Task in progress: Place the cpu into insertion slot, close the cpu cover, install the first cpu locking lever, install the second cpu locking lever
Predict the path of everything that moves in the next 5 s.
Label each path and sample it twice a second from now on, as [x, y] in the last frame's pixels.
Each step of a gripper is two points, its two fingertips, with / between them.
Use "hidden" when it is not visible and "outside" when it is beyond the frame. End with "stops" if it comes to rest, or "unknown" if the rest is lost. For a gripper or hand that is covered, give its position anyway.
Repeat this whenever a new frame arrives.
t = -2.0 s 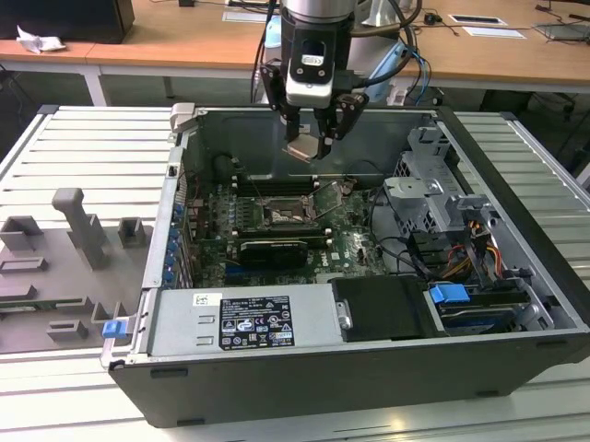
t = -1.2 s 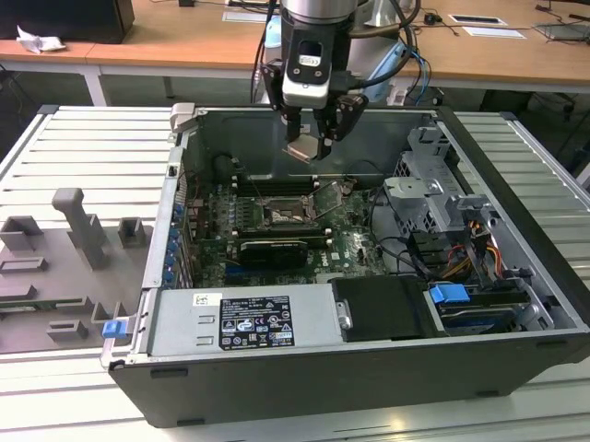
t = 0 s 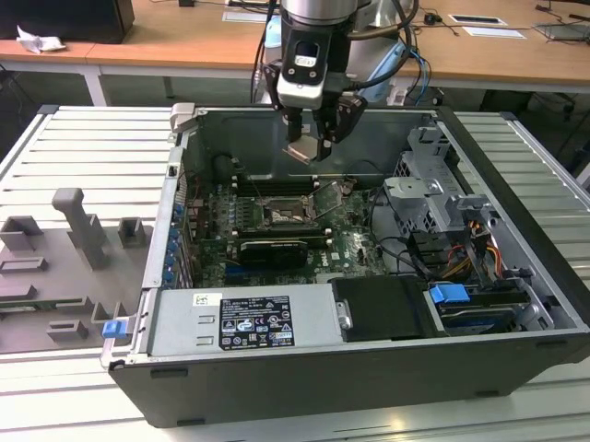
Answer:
gripper: [321, 161]/[296, 146] [321, 161]/[297, 147] [321, 162]/[297, 147] [321, 163]/[298, 147] [321, 163]/[298, 148] [321, 165]/[299, 148] [321, 166]/[301, 149] [320, 167]/[302, 150] [320, 169]/[302, 151] stops

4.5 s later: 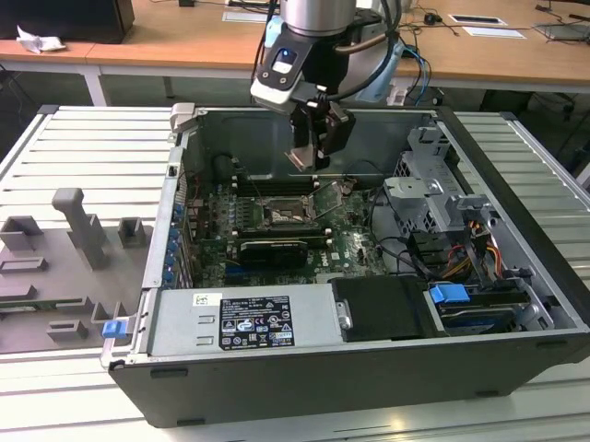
square silver cpu: [305, 157] [305, 158] [305, 160] [305, 161] [305, 163] [305, 165] [305, 168] [305, 169] stops
gripper: [319, 171]/[303, 153] [318, 173]/[304, 154] [317, 175]/[305, 156] [316, 178]/[306, 158] [315, 180]/[307, 160] [315, 183]/[307, 162] [314, 185]/[308, 164] [312, 186]/[307, 166] stops

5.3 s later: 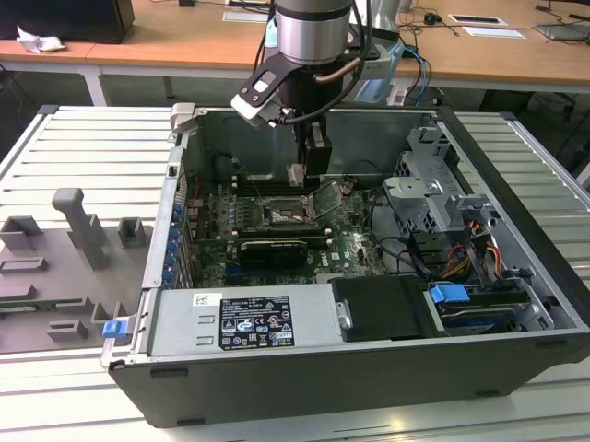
square silver cpu: [303, 174] [303, 175] [303, 176] [303, 179] [302, 182] [300, 186] [299, 189] [297, 193] [295, 196] [293, 198] [290, 198]
gripper: [311, 190]/[306, 170] [311, 191]/[305, 171] [311, 192]/[305, 171] [310, 194]/[305, 174] [309, 198]/[305, 177] [308, 201]/[304, 180] [308, 204]/[304, 183] [307, 208]/[303, 187] [301, 213]/[298, 192] [298, 214]/[295, 194] [294, 214]/[290, 194]

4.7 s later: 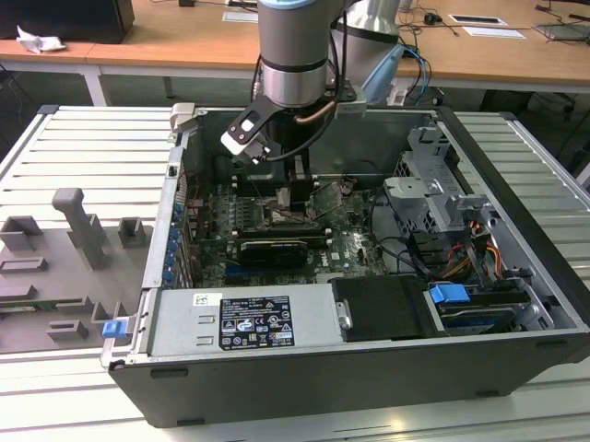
square silver cpu: [292, 198] [288, 198] [286, 200] [284, 203] [285, 206] stops
gripper: [297, 214]/[293, 194] [292, 213]/[289, 193] [288, 215]/[285, 195] [287, 219]/[284, 199] [288, 221]/[285, 202] [288, 223]/[286, 204] stops

